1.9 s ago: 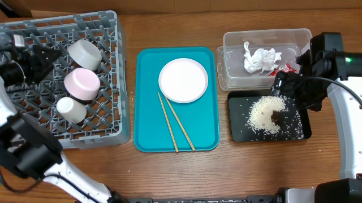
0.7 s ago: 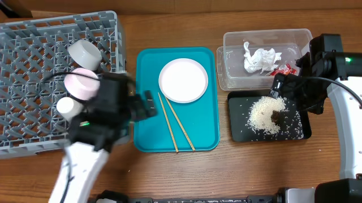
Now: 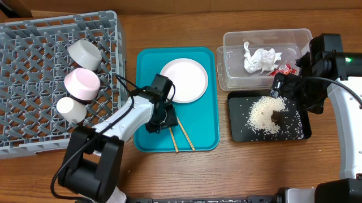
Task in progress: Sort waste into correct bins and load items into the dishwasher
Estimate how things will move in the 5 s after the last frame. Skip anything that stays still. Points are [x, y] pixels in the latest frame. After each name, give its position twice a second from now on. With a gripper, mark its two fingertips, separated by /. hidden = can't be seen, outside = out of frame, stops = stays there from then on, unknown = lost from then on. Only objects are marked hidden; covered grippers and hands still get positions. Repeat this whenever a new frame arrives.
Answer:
wooden chopstick: [168, 122] [165, 126] [145, 92] [110, 81] hidden hidden hidden hidden hidden hidden hidden
wooden chopstick: [179, 123] [179, 123] [179, 123] [179, 123] [179, 123] [179, 123] [178, 123] [176, 124] [174, 125] [154, 113] [114, 84]
robot's left gripper: [161, 127]/[174, 124] [166, 129]/[166, 129] [144, 89]/[144, 89] [110, 82]/[111, 82] [124, 86]/[140, 83] [173, 117]/[188, 114] [171, 131]/[185, 128] [172, 130]/[185, 127] [178, 130]/[179, 130] [161, 110]/[161, 110] [111, 82]/[111, 82]

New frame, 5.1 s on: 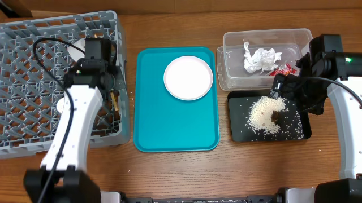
pale pink plate: [188, 78] [188, 78] [188, 78] [188, 78] [175, 81] [162, 76] [129, 48] [118, 58] [113, 66] stops
robot's left gripper: [110, 83]/[110, 83] [103, 84]/[119, 82] [171, 66]/[188, 74] [191, 89]/[202, 100] [189, 101]/[191, 103] [180, 95]/[180, 95] [157, 62]/[157, 62] [132, 54]/[132, 54] [116, 57]/[123, 53] [128, 66]/[139, 65] [150, 106]/[150, 106]

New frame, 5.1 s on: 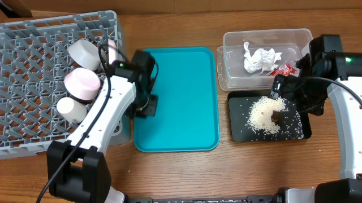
robot's left gripper: [143, 116]/[144, 116] [126, 126]/[126, 126] [120, 127]/[120, 127] [124, 107]/[141, 108] [93, 92]/[122, 85] [74, 107]/[106, 96] [79, 135]/[112, 126] [82, 141]/[115, 132] stops
robot's right gripper: [269, 98]/[299, 108] [269, 98]/[299, 109] [269, 98]/[299, 109] [269, 87]/[298, 97] [268, 73]/[297, 80] [274, 83]/[305, 88] [283, 103]/[317, 108] [282, 104]/[316, 109] [282, 112]/[318, 112] [269, 112]/[302, 105] [261, 116]/[291, 112]

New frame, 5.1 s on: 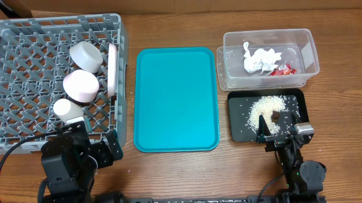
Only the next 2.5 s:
robot's left gripper: [83, 141]/[115, 132] [83, 141]/[115, 132] [83, 142]/[116, 133] [101, 116]/[131, 116] [106, 119]/[135, 119] [106, 119]/[135, 119]

